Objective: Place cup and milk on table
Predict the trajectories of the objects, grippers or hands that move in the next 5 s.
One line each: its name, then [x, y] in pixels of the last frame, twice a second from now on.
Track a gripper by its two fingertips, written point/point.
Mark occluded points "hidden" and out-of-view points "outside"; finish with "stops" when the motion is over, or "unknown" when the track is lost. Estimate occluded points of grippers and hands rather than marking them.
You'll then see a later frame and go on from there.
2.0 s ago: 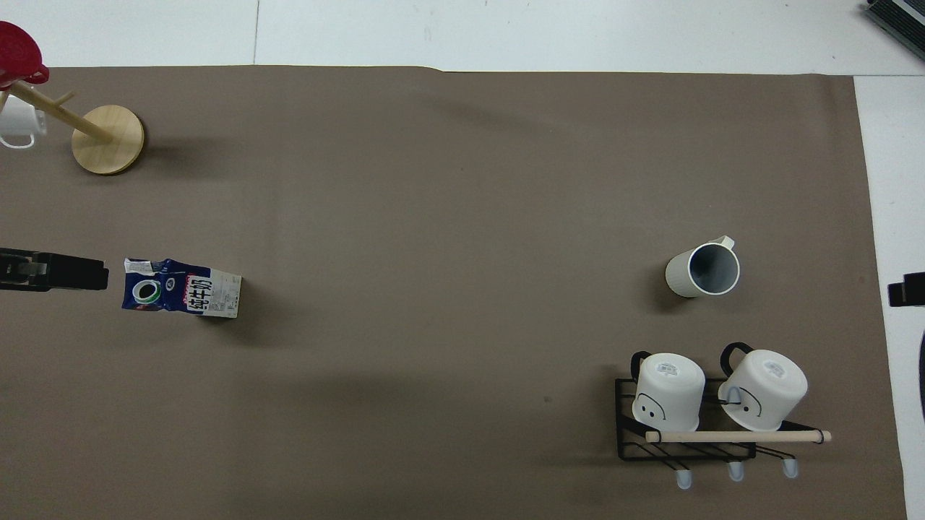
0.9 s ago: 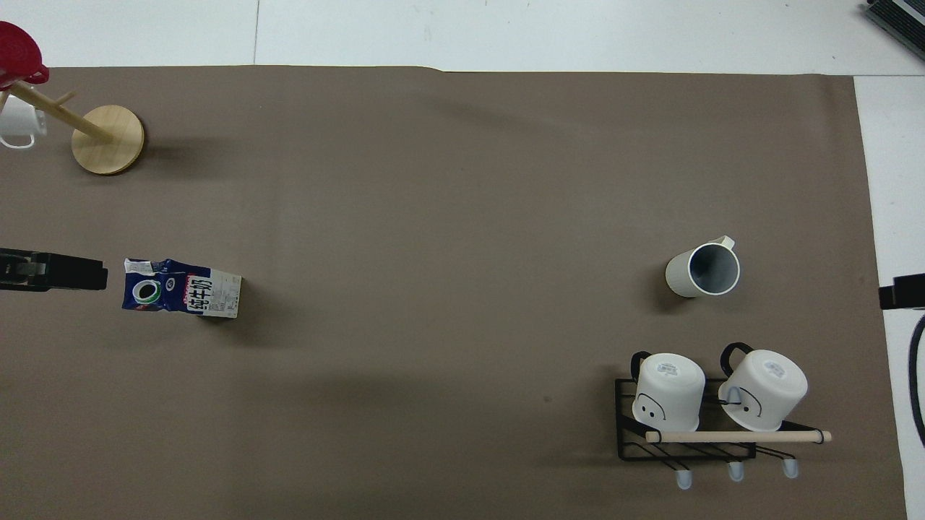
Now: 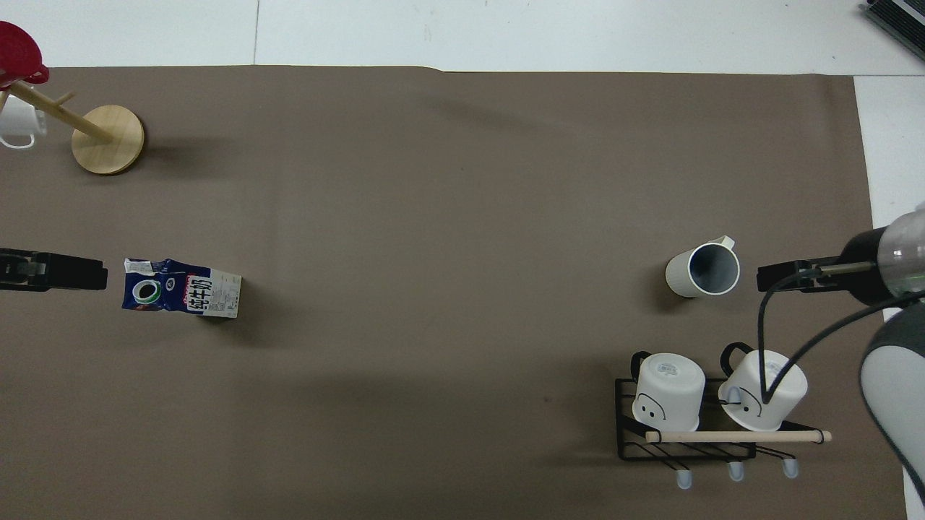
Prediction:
blue and white milk carton: [182, 289] [182, 289] [182, 289] [182, 289] [182, 289] [182, 289] [182, 289] [183, 288] [179, 281] [169, 272] [169, 269]
white cup with grey interior: [704, 269] [704, 269] [704, 269] [704, 269] [705, 267] [701, 259] [657, 255] hidden hidden hidden hidden
robot's left gripper: [96, 277]/[6, 274] [105, 284]/[19, 282] [125, 279]/[48, 279] [154, 283]/[83, 282] [166, 283]/[99, 282] [174, 278]/[108, 276] [182, 278]/[117, 276] [178, 280]/[138, 278] [173, 276]/[140, 275] [160, 266]/[129, 264] [159, 262]/[128, 261]
robot's right gripper: [836, 278]/[764, 281] [756, 264]/[695, 269] [721, 262]/[665, 268] [707, 264]/[655, 270] [689, 268]/[671, 271] [689, 256]/[687, 256] [647, 239]/[645, 239] [557, 259]/[554, 258] [504, 272]/[502, 271] [485, 276]/[483, 275] [479, 272]/[477, 271]

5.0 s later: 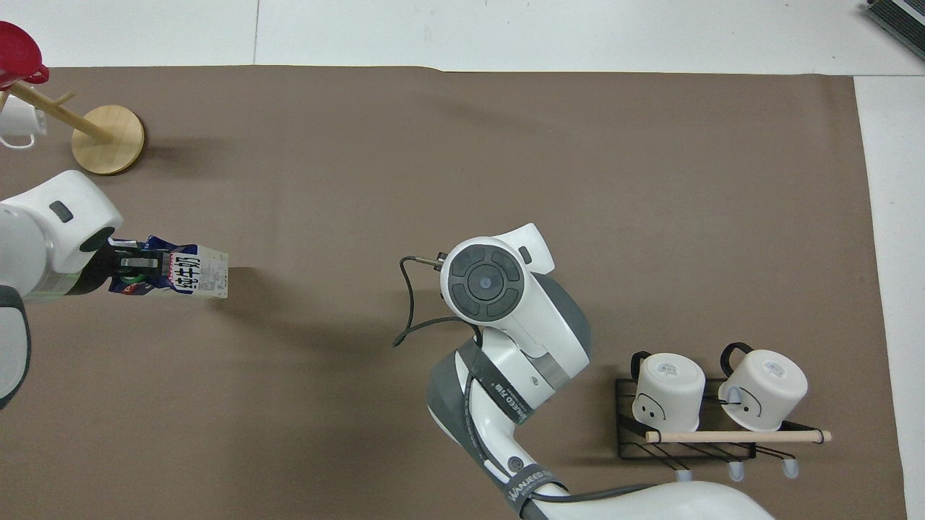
blue and white milk carton: [169, 269] [179, 267] [200, 267] [271, 271] [350, 284] [391, 286] [397, 285] stops
robot's left gripper: [159, 262]/[128, 261] [172, 260]/[141, 259] [195, 260]/[164, 259] [264, 263]/[233, 263] [360, 280]/[331, 281] [403, 283]/[375, 285] [405, 280]/[378, 282] [411, 282]/[380, 284] [408, 270]/[345, 275] [290, 259]/[214, 259] [178, 277]/[93, 267]
robot's right gripper: [479, 272]/[477, 271] [482, 275]/[469, 270] [525, 262]/[471, 246] [647, 255]/[577, 248] [778, 258]/[701, 251] [859, 268]/[780, 259] outside/[866, 270] outside/[855, 271] outside/[850, 268] outside/[844, 268] outside/[841, 268]

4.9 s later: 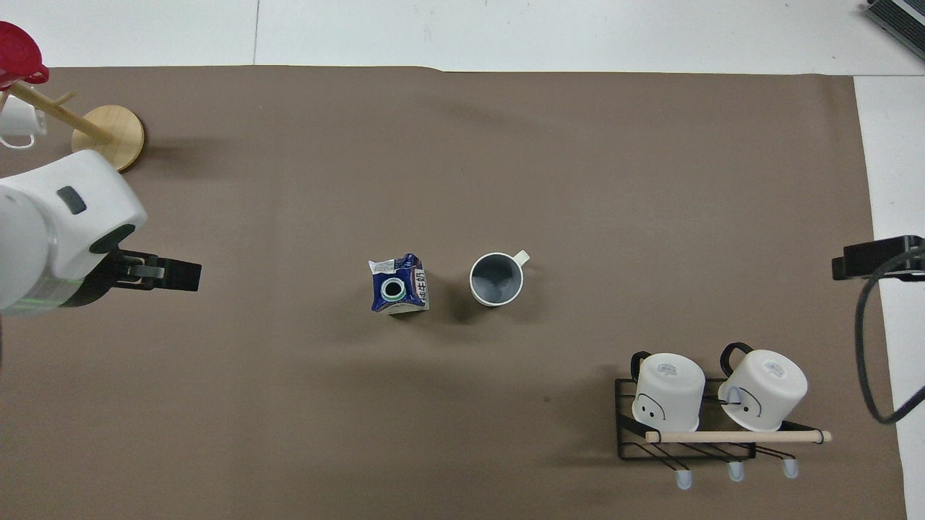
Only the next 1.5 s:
robot's left gripper: [187, 275]/[102, 266] [132, 275]/[43, 267] stops

